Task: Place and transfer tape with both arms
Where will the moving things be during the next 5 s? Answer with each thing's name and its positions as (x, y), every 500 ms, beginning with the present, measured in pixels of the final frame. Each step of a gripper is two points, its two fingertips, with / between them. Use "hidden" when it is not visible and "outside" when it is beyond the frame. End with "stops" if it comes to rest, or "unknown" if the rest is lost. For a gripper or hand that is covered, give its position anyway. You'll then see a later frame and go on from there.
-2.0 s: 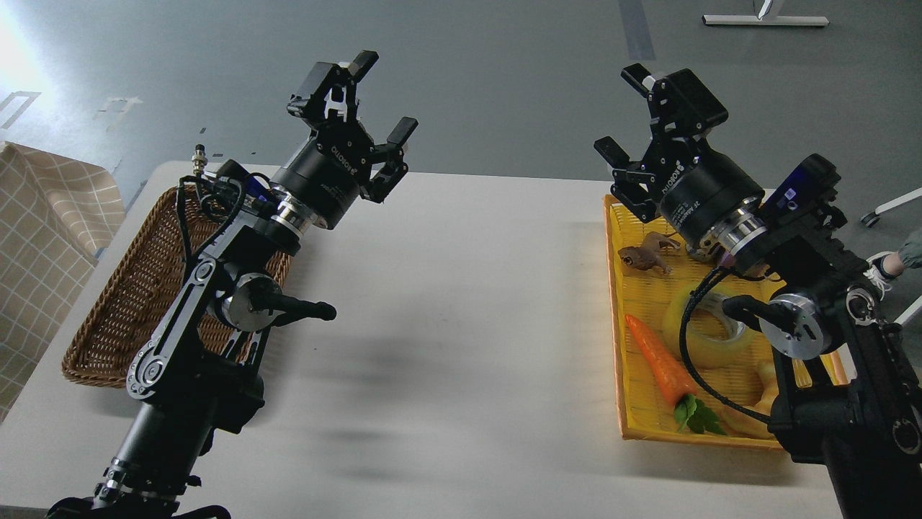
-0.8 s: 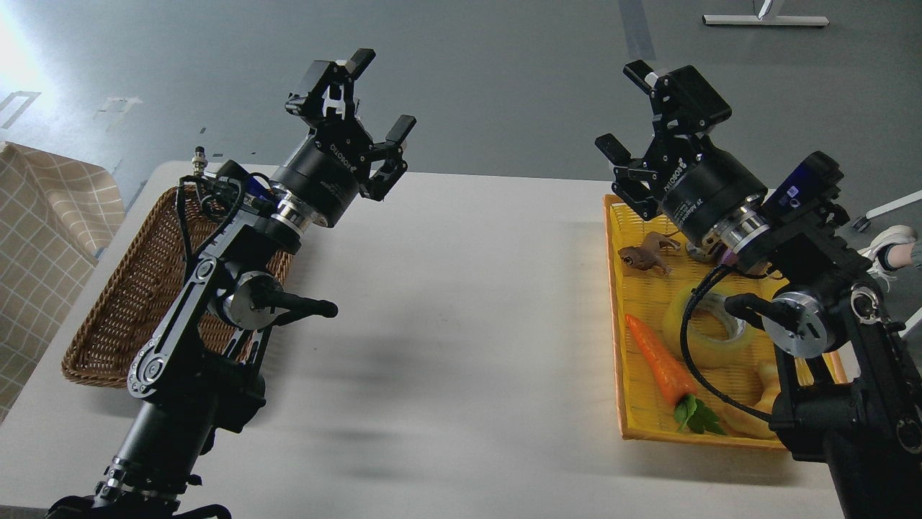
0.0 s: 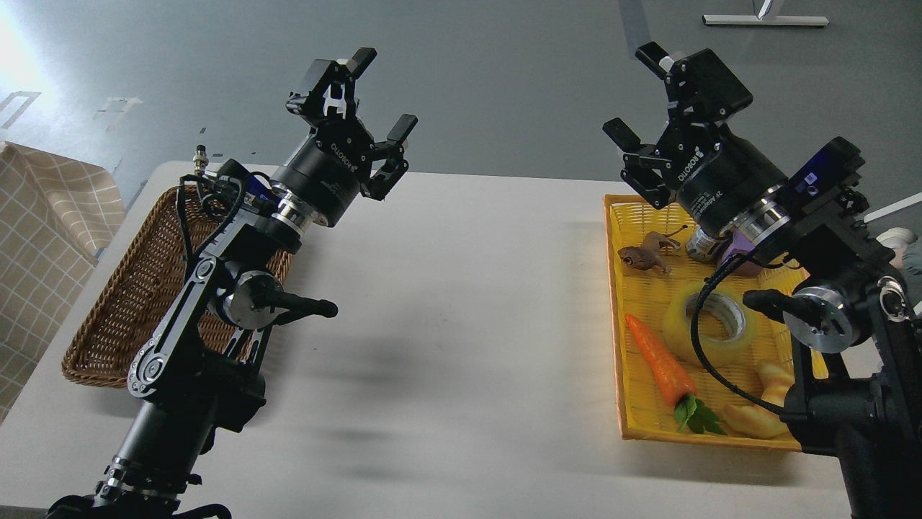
robot's right gripper: (645, 47)/(611, 117) (654, 46)/(618, 116) (653, 51)/(618, 120) (648, 47)/(614, 117) (648, 47)/(614, 117) (648, 45)/(614, 115) (653, 38)/(621, 109) (688, 49)/(676, 114) (680, 43)/(672, 106) (731, 82)/(762, 121) (844, 22)/(865, 68)

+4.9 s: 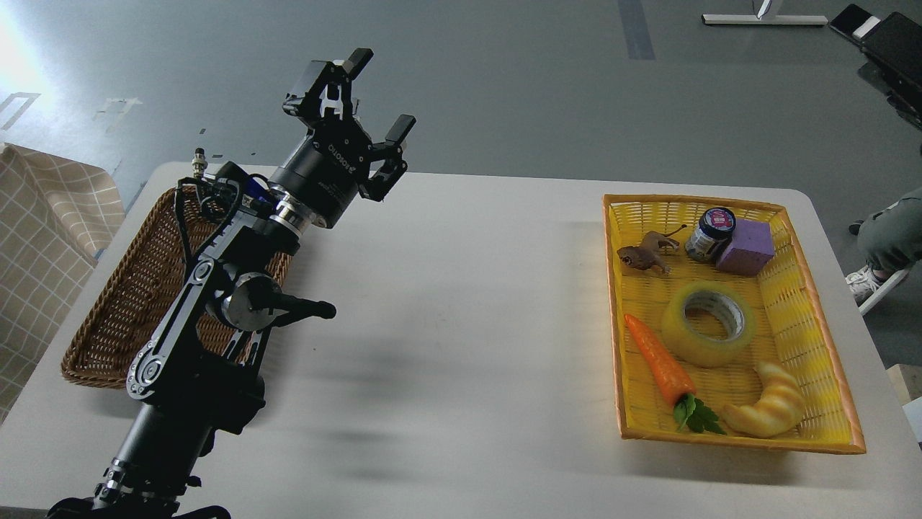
yellow tape roll: (709, 324) (709, 324) (709, 324) (709, 324) (709, 324) (709, 324) (709, 324) (709, 324) (709, 324) (706, 322) (706, 283)
robot's left gripper: (365, 53)/(405, 113) (360, 52)/(402, 113) (362, 64)/(402, 123) (361, 72)/(401, 130) (360, 66)/(400, 125) (357, 65)/(398, 124) (355, 66)/(397, 125) (357, 68)/(398, 126) (353, 68)/(395, 126) (345, 74)/(387, 131) (346, 73)/(387, 130)
robot's right gripper: (840, 14)/(862, 61) (842, 116)/(892, 143) (759, 249)/(825, 251) (755, 279)/(816, 287) (743, 301)/(801, 310) (719, 299)/(775, 305) (714, 310)/(765, 317) (716, 310)/(755, 315) (716, 313)/(744, 317) (721, 315)/(739, 318) (742, 296)/(752, 299)

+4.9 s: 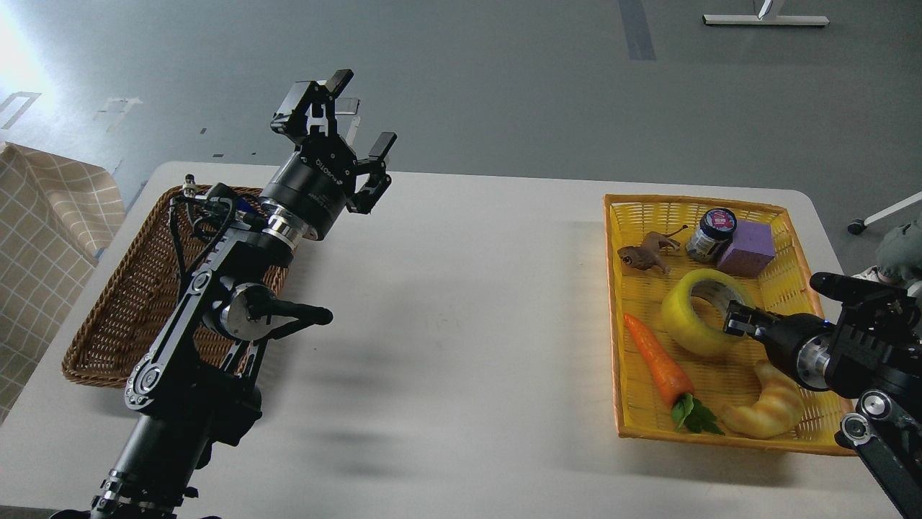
yellow tape roll: (706, 313) (706, 188) (634, 111) (510, 153) (465, 230) (479, 273) (482, 285) stops
robot's left gripper: (345, 73)/(387, 130) (345, 72)/(387, 129) (344, 70)/(386, 127) (346, 69)/(388, 126) (345, 65)/(388, 123) (343, 61)/(387, 119) (335, 64)/(380, 121) (334, 66)/(379, 123) (335, 65)/(379, 122) (334, 38)/(387, 97) (334, 6)/(392, 70)
robot's right gripper: (729, 307)/(741, 310) (758, 200)/(768, 203) (669, 95)/(679, 97) (500, 135)/(510, 134) (479, 231)/(488, 230) (497, 261)/(506, 260) (491, 271)/(513, 268) (479, 204)/(532, 205) (497, 42)/(535, 85) outside/(654, 23) outside/(683, 36)

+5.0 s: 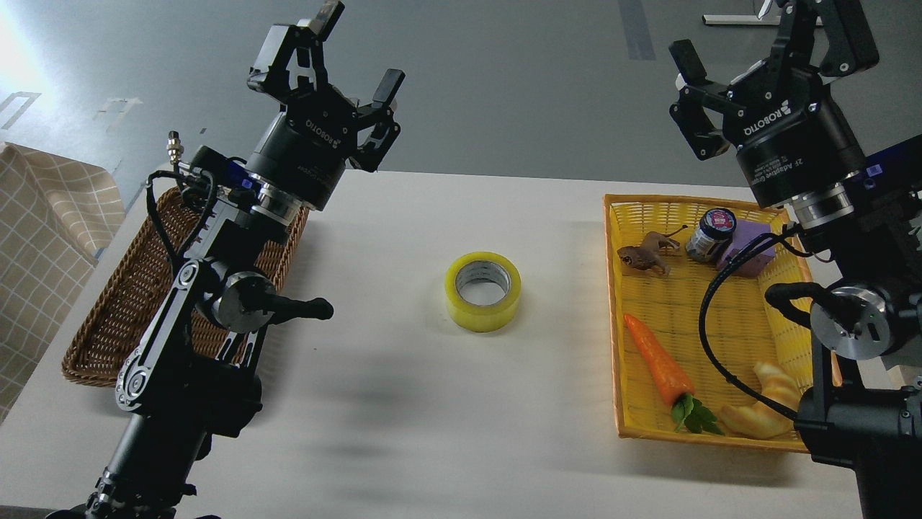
robot's left gripper: (335, 5)/(393, 68) (441, 33)/(445, 88) (514, 140)/(466, 156) (506, 209)/(453, 210) (483, 244)/(431, 235) (479, 262)/(429, 252) (486, 272)/(436, 261) (481, 270)/(440, 259) (479, 274)/(442, 262) (473, 274)/(452, 267) (476, 278)/(462, 273)
robot's right gripper: outside/(683, 36) outside/(681, 52) outside/(692, 46) outside/(709, 36) outside/(733, 30) outside/(733, 29) outside/(738, 31) outside/(752, 29) outside/(753, 56) stops

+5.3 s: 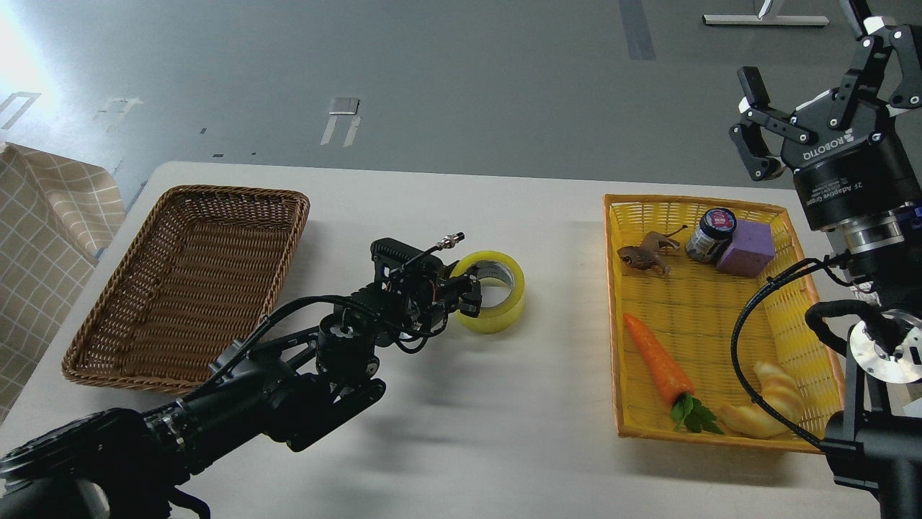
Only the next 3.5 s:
yellow tape roll: (487, 291) (472, 252) (398, 190) (211, 152) (184, 227) (203, 264) stops
robot's left gripper: (473, 272)/(465, 269) (469, 242)/(462, 238) (402, 145)/(393, 138) (192, 124)/(181, 117) (159, 212)/(145, 205) (183, 242)/(168, 235) (200, 240)/(168, 228) (246, 178)/(202, 173)
robot's right gripper: outside/(753, 63) outside/(752, 65) (846, 3)/(749, 69) (840, 6)/(745, 72) (828, 17)/(736, 82) (823, 32)/(734, 95) (806, 33)/(720, 97) (806, 19)/(718, 85)

